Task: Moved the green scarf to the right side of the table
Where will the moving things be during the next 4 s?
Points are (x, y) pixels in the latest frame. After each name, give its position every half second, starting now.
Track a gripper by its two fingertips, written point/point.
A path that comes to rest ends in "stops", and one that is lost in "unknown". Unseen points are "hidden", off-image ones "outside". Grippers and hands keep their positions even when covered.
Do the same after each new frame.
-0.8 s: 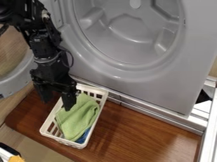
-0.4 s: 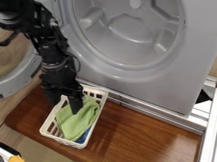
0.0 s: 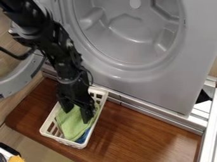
green scarf: (77, 117) (76, 118) (75, 117) (77, 108) (97, 107) (126, 131) (135, 145) (130, 153) (130, 155)
black robot gripper: (67, 112)/(86, 123) (68, 119)/(81, 128) (69, 121)/(76, 127) (71, 110)/(76, 114) (91, 107)/(96, 112) (119, 130)/(125, 136) (127, 146)/(133, 152) (117, 141)/(133, 153) (111, 139)/(133, 157)

